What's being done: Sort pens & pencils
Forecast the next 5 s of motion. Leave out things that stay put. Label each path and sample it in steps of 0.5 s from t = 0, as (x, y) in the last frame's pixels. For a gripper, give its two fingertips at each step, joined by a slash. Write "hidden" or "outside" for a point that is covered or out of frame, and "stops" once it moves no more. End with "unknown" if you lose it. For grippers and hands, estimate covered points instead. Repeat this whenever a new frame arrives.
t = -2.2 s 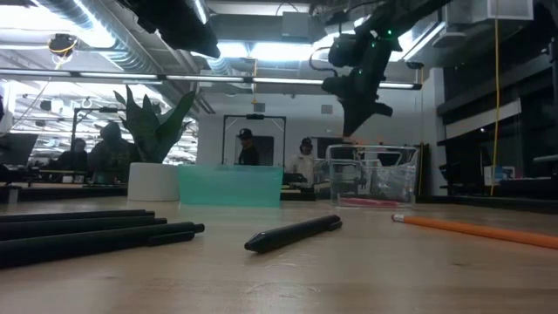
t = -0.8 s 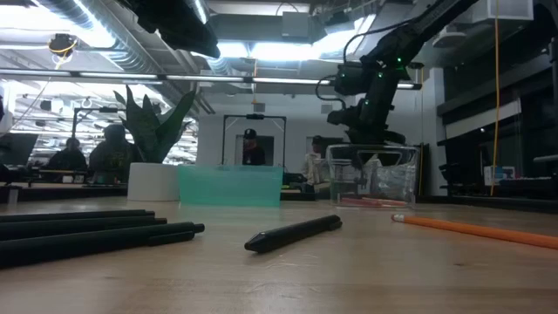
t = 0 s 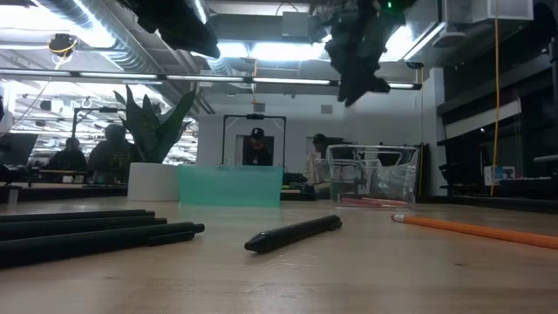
orange pencil: (481, 231) (481, 231) (481, 231) (481, 231) (481, 231) (481, 231) (481, 231) (481, 231) (481, 231) (481, 227) (470, 191)
robot's left gripper: (220, 55)/(216, 47) (220, 54)/(216, 47) (203, 62)/(201, 54) (184, 22)/(176, 5) (192, 38)/(187, 23) (193, 42)/(190, 28) stops
robot's right gripper: (339, 104)/(344, 109) (393, 43)/(397, 50) outside (444, 18)/(445, 26) (428, 78)/(432, 88) (395, 119)/(407, 134) (382, 127)/(400, 148) (393, 197)/(415, 209) (418, 242)/(440, 244) (442, 251)/(445, 251) (416, 206)/(416, 206)

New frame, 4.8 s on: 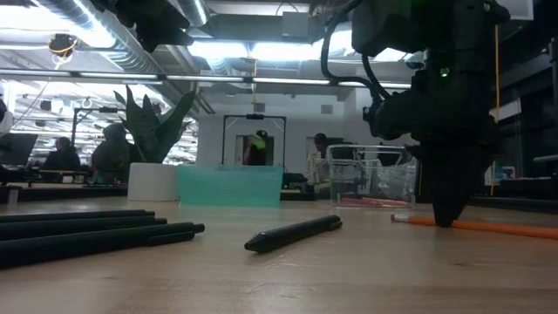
orange pencil: (480, 226) (455, 140) (376, 63) (369, 113) (363, 162) (357, 202) stops
robot's right gripper: (435, 240)/(436, 240) (391, 141)/(391, 141) (356, 61)/(356, 61) (348, 79)/(348, 79) (335, 120)/(335, 120) (332, 123)/(333, 124) (367, 62)/(368, 63) (403, 27)/(404, 28) (439, 71)/(439, 72) (436, 96)/(436, 97) (444, 104)/(444, 106)

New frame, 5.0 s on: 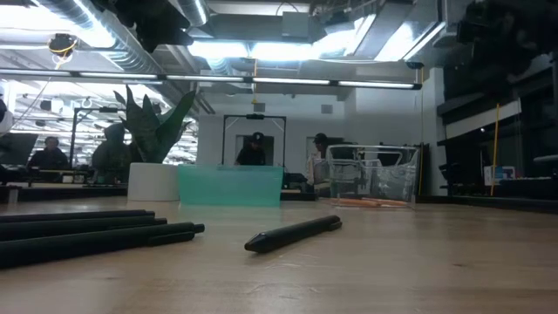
black pen: (75, 215) (75, 215) (75, 215) (75, 215) (75, 215) (75, 215) (75, 215) (73, 215) (61, 212) (150, 155) (238, 98)
robot's left gripper: (193, 42)/(189, 28) (196, 47)/(195, 34) (215, 36)/(214, 18) (193, 66)/(188, 42) (116, 141)/(119, 122) (54, 197)/(58, 188) (47, 232)/(51, 232) (41, 229)/(47, 231) (52, 218)/(54, 221) (96, 200)/(96, 200) (242, 98)/(242, 98)

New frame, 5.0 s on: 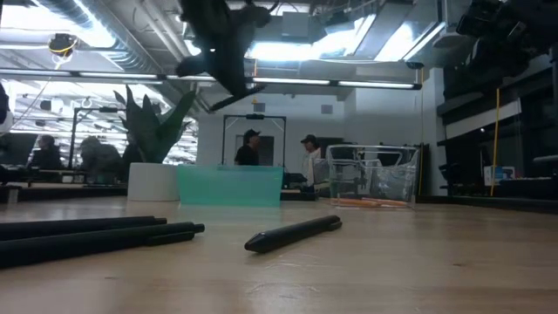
black pen: (238, 98) (233, 129) (234, 154) hidden hidden hidden hidden hidden hidden hidden hidden
robot's left gripper: (242, 98)/(242, 98) (231, 126)/(231, 126) (241, 164)/(241, 164) (243, 177)/(243, 177) (249, 178)/(258, 175) (295, 108)/(302, 101) (269, 90)/(274, 83) (214, 72)/(215, 70) (120, 104)/(120, 103) (121, 152)/(123, 143) (78, 183)/(81, 172)

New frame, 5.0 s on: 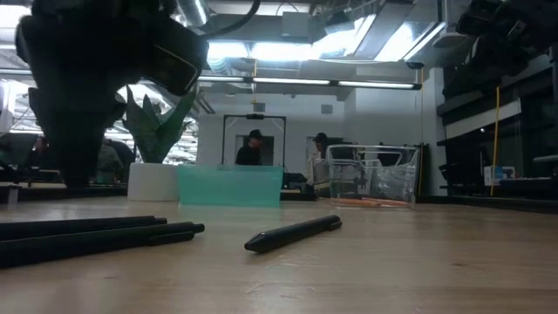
black pen: (77, 227) (77, 227) (75, 226) (75, 224) (85, 222) (206, 133) (242, 109) (244, 132) (241, 156) hidden hidden
robot's left gripper: (78, 183)/(81, 172) (71, 216)/(71, 214) (78, 244)/(79, 246) (80, 244)/(80, 244) (108, 223)/(108, 223) (218, 136)/(218, 136) (251, 109)/(251, 109) (249, 126)/(249, 126) (247, 160)/(247, 160) (250, 169)/(252, 169) (252, 162)/(261, 161)

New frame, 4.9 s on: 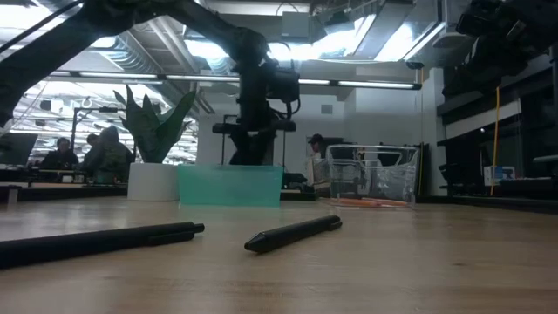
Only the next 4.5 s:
black pen: (293, 234) (293, 234) (293, 234) (293, 234) (293, 234) (290, 233) (277, 227) (275, 222) (271, 142) (260, 73)
robot's left gripper: (248, 167)/(256, 168) (275, 124)/(283, 119) (247, 118)/(251, 114) (278, 153)/(289, 150) (302, 171)/(320, 166) (286, 226)/(307, 225) (283, 235)/(299, 238) (290, 234)/(290, 234) (290, 150)/(290, 150) (273, 65)/(273, 65)

